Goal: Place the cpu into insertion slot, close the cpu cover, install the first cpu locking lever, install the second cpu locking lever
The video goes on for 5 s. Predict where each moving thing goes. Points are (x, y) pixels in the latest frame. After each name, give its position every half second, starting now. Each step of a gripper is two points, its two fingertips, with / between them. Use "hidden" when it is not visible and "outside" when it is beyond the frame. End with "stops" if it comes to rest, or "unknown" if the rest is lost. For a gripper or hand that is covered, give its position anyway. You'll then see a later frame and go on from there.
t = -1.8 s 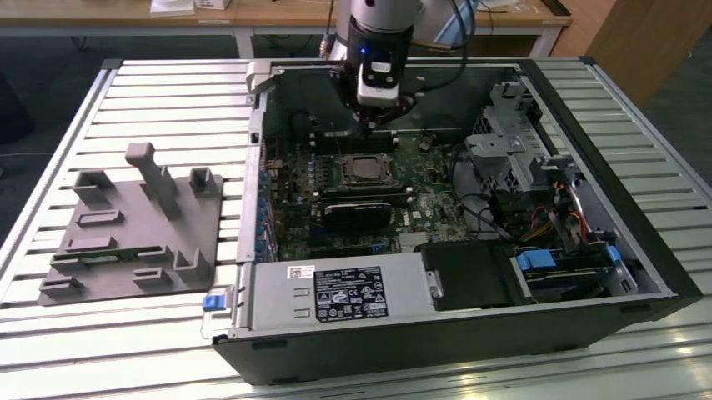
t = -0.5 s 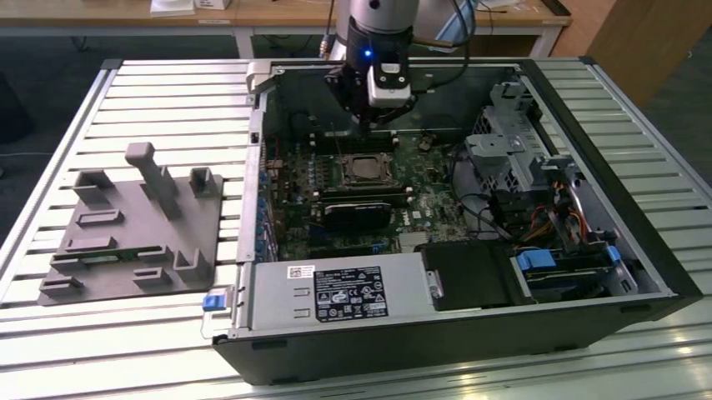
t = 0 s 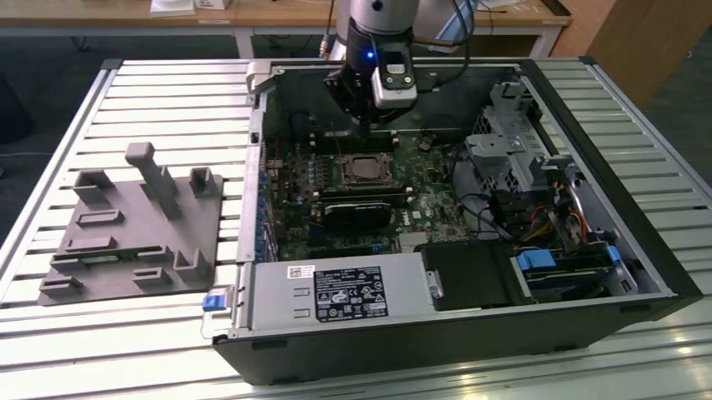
gripper: (364, 143)/(363, 143) (367, 143)/(366, 143) (367, 143)/(367, 143) (367, 143)/(366, 143) (367, 144)/(366, 144) (367, 144)/(366, 144) (362, 145)/(361, 145) (353, 145)/(352, 145) (344, 146)/(343, 146) (338, 146)/(338, 146) (333, 145)/(332, 145)

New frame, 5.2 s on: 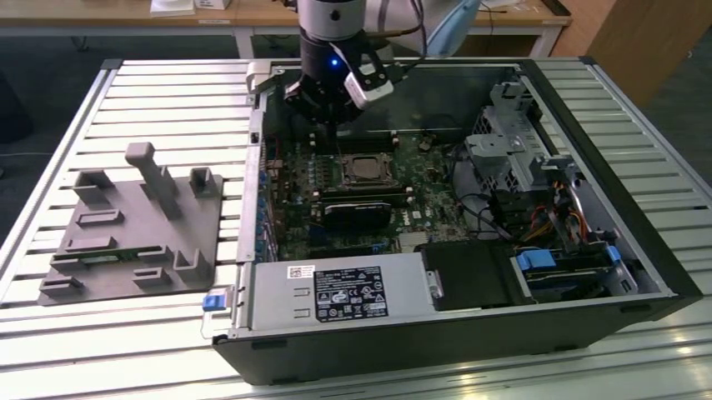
metal CPU locking lever: (338, 143) (338, 143) (338, 143) (338, 143) (339, 143) (341, 143) (344, 143) (357, 146) stops
gripper: (331, 144)/(330, 144) (329, 141)/(328, 141) (326, 139)/(325, 139) (326, 137)/(325, 137) (328, 136)/(327, 136) (334, 136)/(333, 136) (342, 135)/(341, 135) (351, 135)/(350, 135) (352, 135)/(351, 136) (354, 138)/(353, 138) (357, 139)/(357, 139)

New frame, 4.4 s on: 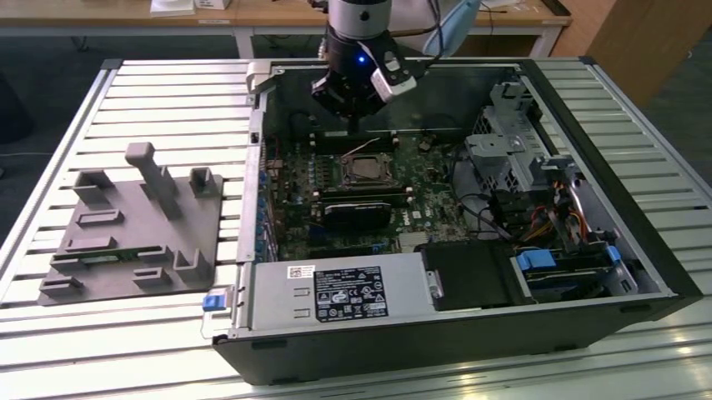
gripper: (353, 137)/(352, 137) (357, 139)/(356, 139) (359, 140)/(358, 140) (360, 142)/(359, 142) (361, 143)/(360, 144) (363, 144)/(362, 144) (364, 144)/(364, 144) (367, 144)/(366, 144) (369, 146)/(369, 146) stops

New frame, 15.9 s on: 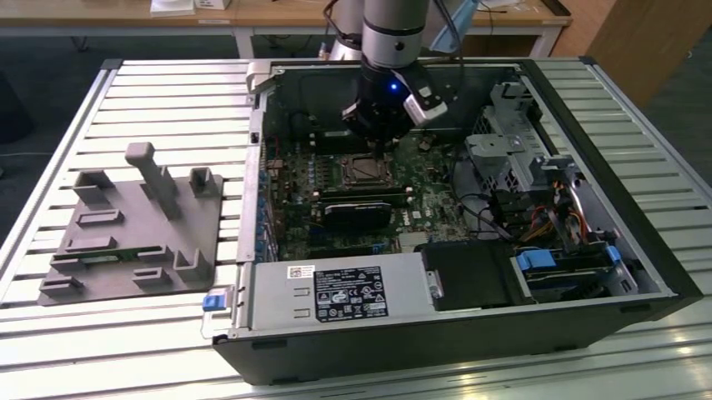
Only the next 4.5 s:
gripper: (377, 161)/(376, 161) (377, 162)/(376, 162) (377, 157)/(377, 157) (378, 153)/(377, 153) (379, 157)/(378, 157) (380, 163)/(379, 163) (379, 162)/(378, 162) (380, 167)/(379, 167) (380, 172)/(379, 172) (379, 176)/(378, 177)

